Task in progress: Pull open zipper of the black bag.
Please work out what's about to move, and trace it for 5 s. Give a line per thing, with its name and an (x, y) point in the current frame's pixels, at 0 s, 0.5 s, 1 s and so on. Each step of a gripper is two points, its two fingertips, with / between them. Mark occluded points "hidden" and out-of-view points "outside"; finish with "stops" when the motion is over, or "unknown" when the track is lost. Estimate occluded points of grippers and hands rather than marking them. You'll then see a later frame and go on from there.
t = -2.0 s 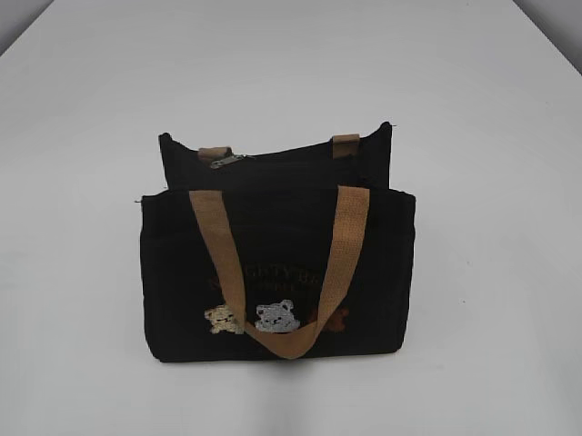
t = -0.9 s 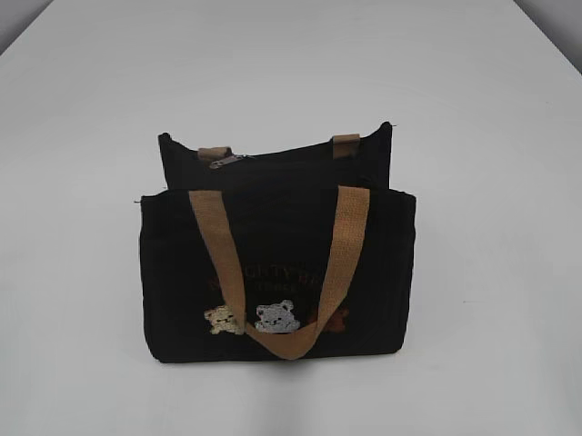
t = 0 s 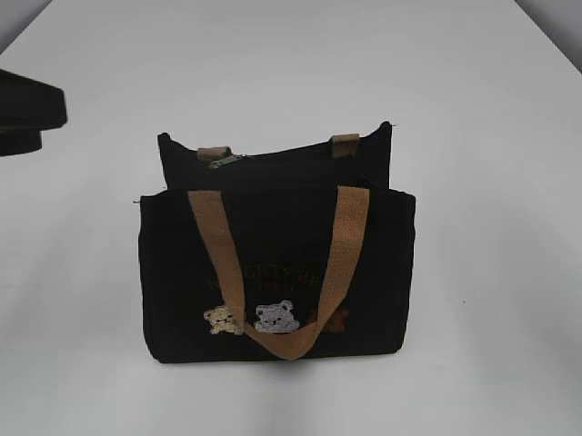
black tote bag with tan handles: (277, 253) (277, 253) (277, 253) (278, 254) (278, 255) (275, 257) (260, 262) (257, 261) stops
robot's left gripper: (37, 125)/(59, 106) (137, 147)/(161, 129) (179, 180)/(190, 175) (181, 194)/(181, 194) (196, 194)/(224, 186) (212, 213)/(216, 213) (192, 220)/(196, 221) (191, 217)/(195, 219) (152, 193)/(174, 201) (135, 204)/(163, 213) (109, 195)/(139, 210)
robot's right gripper: outside (414, 58)/(469, 28) (361, 94)/(412, 68) (290, 134)/(323, 97) (281, 146)/(311, 108) (272, 104)/(303, 65) (242, 130)/(252, 94) (217, 156)/(224, 123) stops

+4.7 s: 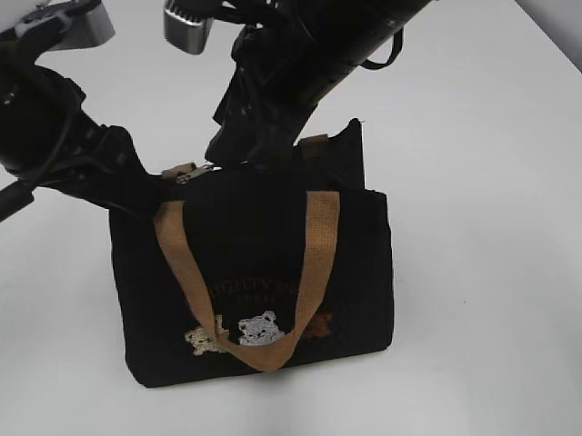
black tote bag with tan handles: (252, 262) (255, 262) (258, 262) (256, 255) (256, 253) (256, 254) (257, 254) (265, 255) (277, 266) (281, 276) (279, 278)
robot's left gripper: (128, 204)/(158, 215) (107, 197)/(137, 211) (132, 213)/(158, 226) (151, 236)/(154, 238) (148, 227)/(151, 229) (151, 232)/(154, 234) (151, 234)/(154, 236) (148, 235)/(151, 237) (158, 232)/(162, 233) (164, 237)/(167, 237) (160, 237)/(164, 237)
robot's right gripper: (217, 153)/(223, 121) (216, 152)/(223, 120) (216, 151)/(223, 120) (216, 151)/(223, 120) (223, 161)/(227, 137) (219, 157)/(224, 136) (224, 164)/(225, 159) (240, 146)/(240, 146) (273, 163)/(273, 163) (283, 173)/(283, 173) (265, 153)/(265, 153)

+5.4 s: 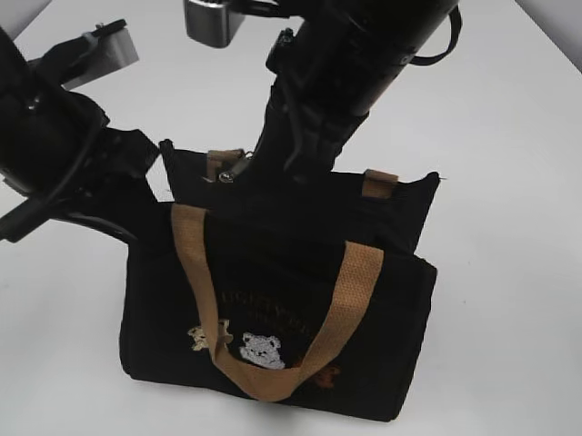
black tote bag with tan handles: (277, 284) (268, 280) (267, 280) (267, 280) (267, 280) (265, 283) (264, 282) (269, 283) (269, 283) (265, 282) (264, 282)
robot's left gripper: (162, 241)/(166, 241) (153, 242)/(157, 243) (153, 243)/(156, 243) (152, 243)/(156, 243) (152, 243)/(156, 243) (149, 247)/(153, 248) stops
robot's right gripper: (265, 170)/(265, 170) (263, 179)/(266, 166) (266, 128)/(269, 115) (245, 154)/(246, 129) (245, 172)/(245, 144) (225, 187)/(223, 158) (224, 176)/(224, 176) (246, 149)/(246, 149) (246, 152)/(246, 146) (247, 158)/(245, 134) (226, 184)/(224, 161)

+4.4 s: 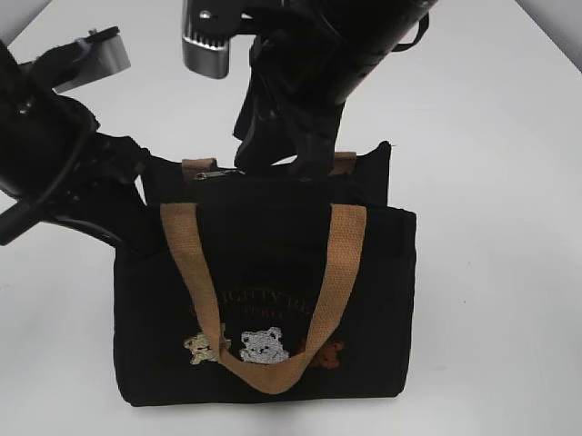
robot's right gripper: (247, 157)/(246, 134) (229, 181)/(228, 158) (222, 177)/(222, 170) (220, 156)/(220, 156) (221, 171)/(221, 151) (220, 173)/(221, 159) (240, 169)/(240, 155) (228, 172)/(227, 158) (231, 184)/(230, 170) (216, 185)/(215, 177) (232, 155)/(232, 155)

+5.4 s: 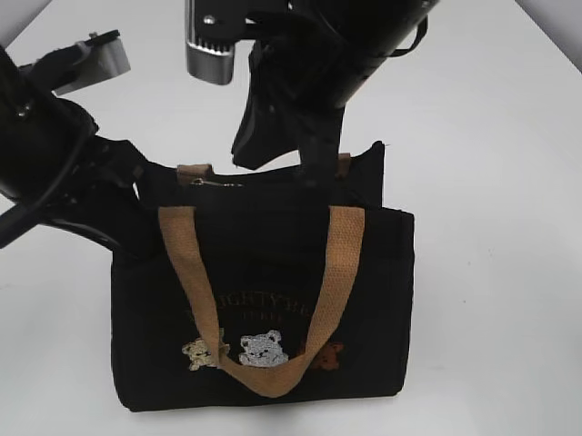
black tote bag with tan handles: (262, 284) (261, 286) (258, 293) (255, 292) (255, 292) (257, 292) (257, 292) (257, 293) (255, 306) stops
robot's left gripper: (148, 250)/(152, 251) (149, 251)/(152, 251) (144, 259)/(148, 260) (142, 261)/(146, 262) (142, 260)/(145, 260) (144, 259)/(148, 259) (145, 258)/(148, 259) (144, 261)/(147, 261) (137, 290)/(140, 291) (138, 291)/(142, 292) (136, 295)/(140, 296)
robot's right gripper: (243, 155)/(243, 153) (248, 182)/(243, 155) (216, 199)/(209, 170) (202, 209)/(196, 185) (197, 190)/(197, 190) (251, 163)/(251, 163) (222, 177)/(223, 169) (229, 206)/(230, 191) (224, 231)/(225, 215) (199, 228)/(201, 211) (217, 234)/(217, 234)

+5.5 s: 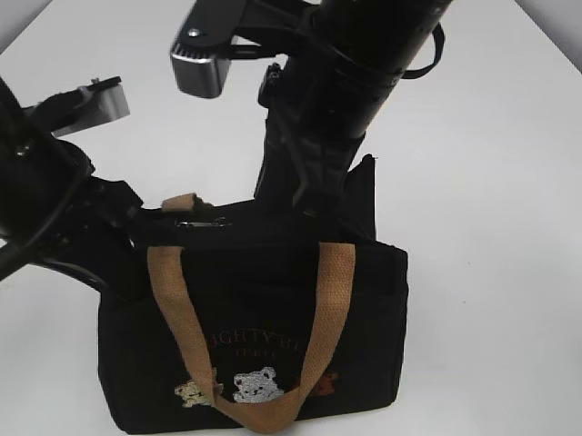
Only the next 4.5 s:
black tote bag with tan handles: (254, 308) (249, 305) (244, 301) (238, 298) (237, 302) (233, 310) stops
robot's left gripper: (135, 295)/(138, 296) (135, 295)/(139, 296) (122, 299)/(125, 300) (119, 297)/(123, 298) (114, 305)/(117, 306) (109, 310)/(113, 311) (112, 308)/(116, 309) stops
robot's right gripper: (263, 200)/(263, 200) (208, 236)/(211, 221) (201, 234)/(208, 219) (195, 208)/(206, 195) (192, 211)/(203, 199) (189, 247)/(199, 230) (210, 226)/(210, 226) (279, 208)/(279, 208) (354, 172)/(354, 172) (383, 194)/(383, 194)

